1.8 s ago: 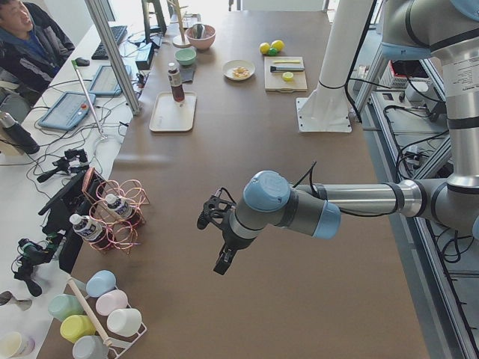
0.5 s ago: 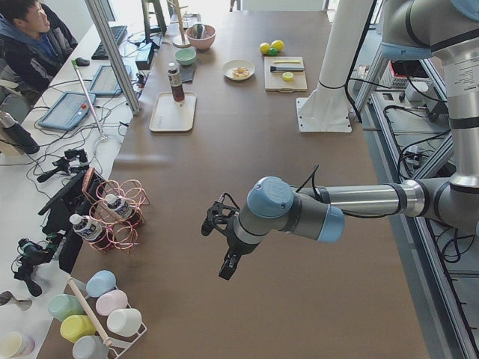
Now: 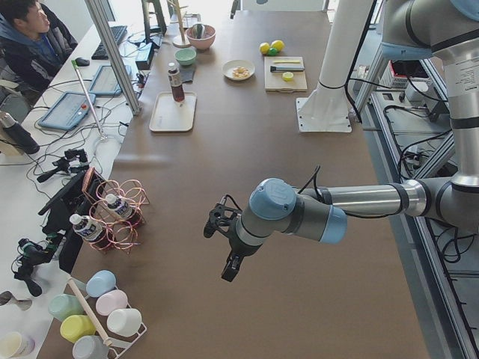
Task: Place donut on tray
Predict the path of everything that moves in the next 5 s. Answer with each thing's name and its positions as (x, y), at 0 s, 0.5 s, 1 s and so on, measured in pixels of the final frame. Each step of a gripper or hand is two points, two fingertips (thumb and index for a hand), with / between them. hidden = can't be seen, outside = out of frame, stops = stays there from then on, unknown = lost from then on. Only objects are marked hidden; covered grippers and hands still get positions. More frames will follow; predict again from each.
white plate: (239, 70) (239, 70) (239, 70) (239, 70) (239, 70) (238, 70) (237, 71) (235, 71) (231, 72) (229, 78) (231, 95)
golden twisted donut: (240, 72) (240, 72) (240, 72) (240, 72) (240, 72) (239, 72) (238, 73) (236, 73) (232, 73) (229, 79) (232, 97)
hand on the left: outside outside outside outside outside outside outside outside outside (76, 50)/(84, 52) (79, 56)/(88, 61)
robot's left gripper: (225, 275)/(236, 247) (224, 272)/(235, 246) (225, 271)/(236, 245) (222, 269)/(231, 242) (221, 267)/(229, 239) (220, 266)/(229, 239) (220, 265)/(229, 238) (222, 265)/(230, 238) (223, 251)/(230, 223) (211, 209)/(217, 183) (201, 164)/(205, 141)
robot's right gripper: (231, 19)/(232, 15) (228, 34)/(231, 31) (228, 50)/(232, 45) (234, 59)/(236, 54) (237, 63)/(239, 59) (238, 64)/(239, 61) (238, 62)/(238, 62) (237, 62)/(237, 62) (233, 64)/(233, 64) (230, 75)/(231, 75) (235, 88)/(235, 88)

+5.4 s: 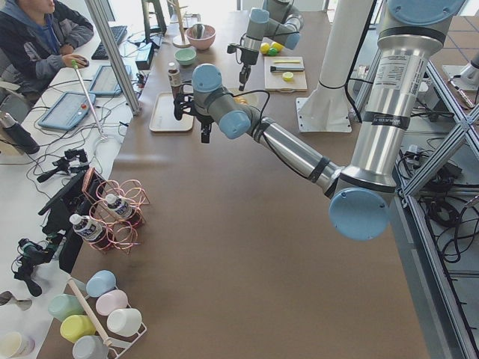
white plate: (237, 99) (235, 99) (234, 98) (229, 98) (225, 98) (225, 97) (224, 98) (222, 99) (212, 101) (202, 104) (188, 108)
golden twisted donut: (237, 101) hidden hidden hidden (225, 99) (225, 99) (224, 99) (222, 100) (213, 103) (203, 106) (189, 110)
hand on the left: (79, 56)/(88, 61) (79, 56)/(88, 61) (79, 56)/(88, 61) (79, 56)/(88, 61) (79, 56)/(88, 61) (79, 56)/(88, 61) (79, 56)/(88, 61) (79, 56)/(88, 61) (79, 56)/(88, 61) (76, 53)/(84, 58) (65, 43)/(71, 48)
robot's left gripper: (205, 140)/(207, 120) (214, 124)/(215, 106) (221, 119)/(222, 105) (223, 118)/(224, 104) (224, 117)/(225, 105) (225, 111)/(225, 109) (226, 110)/(226, 109) (224, 113)/(224, 112) (218, 114)/(218, 113) (201, 120)/(201, 119) (180, 124)/(180, 123)
robot's right gripper: (240, 92)/(240, 92) (241, 96)/(241, 95) (239, 94)/(239, 94) (235, 91)/(235, 90) (232, 87)/(232, 87) (232, 87)/(232, 87) (232, 87)/(233, 87) (227, 82)/(232, 81) (220, 70)/(228, 68) (224, 60)/(230, 56) (224, 51)/(229, 46)

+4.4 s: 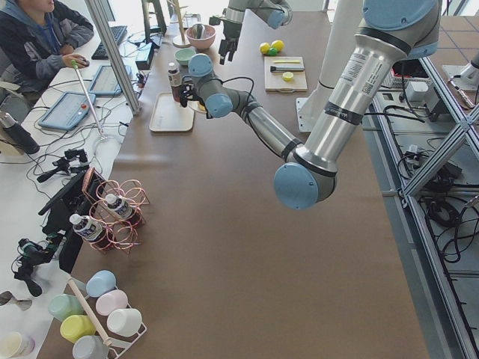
white plate: (206, 103) (192, 107) (178, 111) (168, 114) stops
golden twisted donut: (207, 105) (193, 109) (180, 113) (170, 116) stops
hand on the left: (79, 56)/(88, 61) (68, 46)/(75, 51) (58, 35)/(61, 40) (45, 24)/(45, 26) (32, 13)/(28, 7) (34, 16)/(34, 14) (43, 26)/(45, 29) (64, 52)/(66, 58) (69, 55)/(73, 64) (72, 55)/(75, 66) (74, 58)/(78, 66)
robot's left gripper: (206, 118)/(206, 117) (186, 122)/(186, 122) (175, 125)/(175, 125) (179, 124)/(178, 124) (179, 124)/(179, 124) (183, 126)/(180, 122) (186, 127)/(179, 112) (192, 139)/(190, 122) (194, 165)/(202, 147) (196, 211)/(209, 191) (207, 249)/(221, 227)
robot's right gripper: (223, 64)/(229, 60) (224, 53)/(229, 48) (223, 48)/(227, 43) (222, 47)/(226, 40) (224, 45)/(227, 38) (224, 46)/(227, 38) (225, 46)/(227, 38) (224, 36)/(225, 28) (225, 25)/(224, 17) (228, 12)/(226, 5) (236, 4)/outside

